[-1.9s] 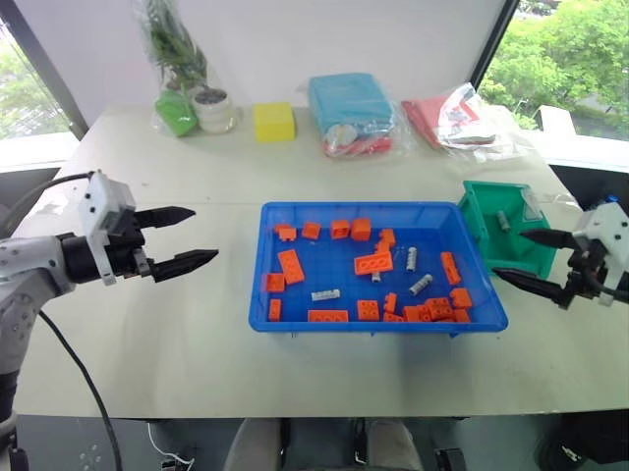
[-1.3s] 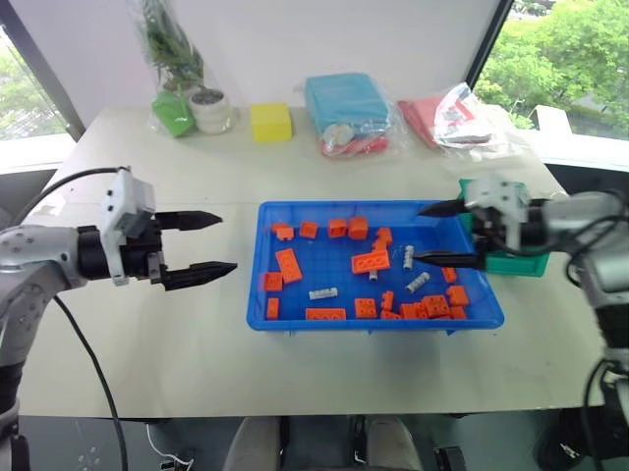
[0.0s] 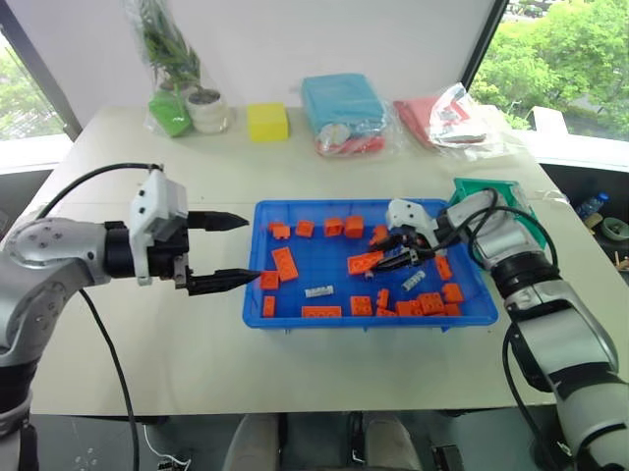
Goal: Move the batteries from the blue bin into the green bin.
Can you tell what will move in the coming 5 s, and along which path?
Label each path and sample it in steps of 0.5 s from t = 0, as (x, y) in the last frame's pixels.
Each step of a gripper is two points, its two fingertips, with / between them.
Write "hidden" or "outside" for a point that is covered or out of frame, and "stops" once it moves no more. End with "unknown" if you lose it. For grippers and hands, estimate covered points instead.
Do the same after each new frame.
long orange brick: (366, 262) (303, 256) (297, 256) (301, 255) (299, 249) stops
grey battery: (319, 291) (317, 291) (315, 291) (316, 291) (329, 270) (398, 206) (466, 234) (480, 240) stops
grey battery: (369, 266) (365, 265) hidden hidden hidden (368, 266) (364, 265) (363, 264) (363, 264) (362, 264) (471, 217)
left gripper: (250, 223)/(262, 274) (251, 219)/(264, 270) (252, 221)/(265, 272) (252, 221)/(265, 273) (253, 221)/(266, 272) (259, 223)/(272, 275) (273, 221)/(284, 272) (274, 220)/(285, 272) (271, 220)/(284, 272) (268, 220)/(281, 272) (277, 219)/(288, 270)
right gripper: (368, 248)/(370, 269) (304, 239)/(303, 266) (308, 262)/(311, 301) (311, 267)/(312, 305) (325, 265)/(327, 274) (395, 193)/(390, 202) (465, 176)/(443, 191) (443, 199)/(424, 213) (398, 232)/(387, 242) (361, 260)/(355, 266) (471, 204)/(467, 210)

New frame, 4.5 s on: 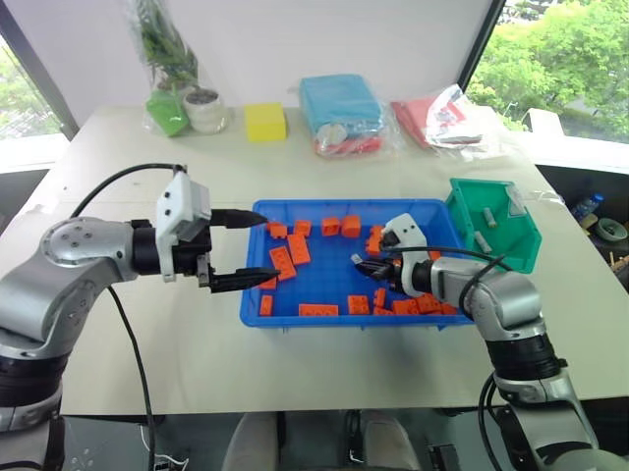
grey battery: (362, 264) (471, 217) hidden hidden hidden hidden hidden hidden hidden hidden hidden
grey battery: hidden (412, 280) (414, 280) (415, 281) (418, 284) (423, 290) (424, 289) (426, 287) (427, 287) hidden hidden
left gripper: (268, 220)/(281, 272) (277, 219)/(288, 270) (278, 216)/(288, 268) (278, 217)/(288, 270) (277, 215)/(289, 267) (280, 211)/(290, 263) (279, 210)/(290, 261) (277, 209)/(290, 261) (276, 209)/(290, 260) (278, 207)/(291, 258) (280, 205)/(292, 257)
right gripper: (361, 260)/(355, 266) (471, 204)/(467, 210) (458, 204)/(442, 226) (430, 247)/(426, 276) (418, 258)/(419, 291) (407, 261)/(411, 298) (408, 260)/(415, 299) (412, 260)/(421, 298) (416, 268)/(425, 293) (417, 244)/(415, 264) (419, 220)/(406, 235)

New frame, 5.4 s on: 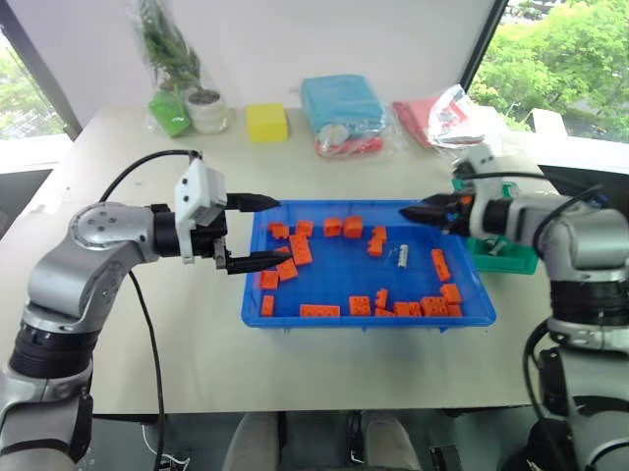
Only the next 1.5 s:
grey battery: (403, 256) (404, 257) (428, 230) (495, 183)
right gripper: (421, 200)/(399, 211) (405, 239)/(388, 245) (427, 225)/(416, 232) (496, 181)/(486, 186)

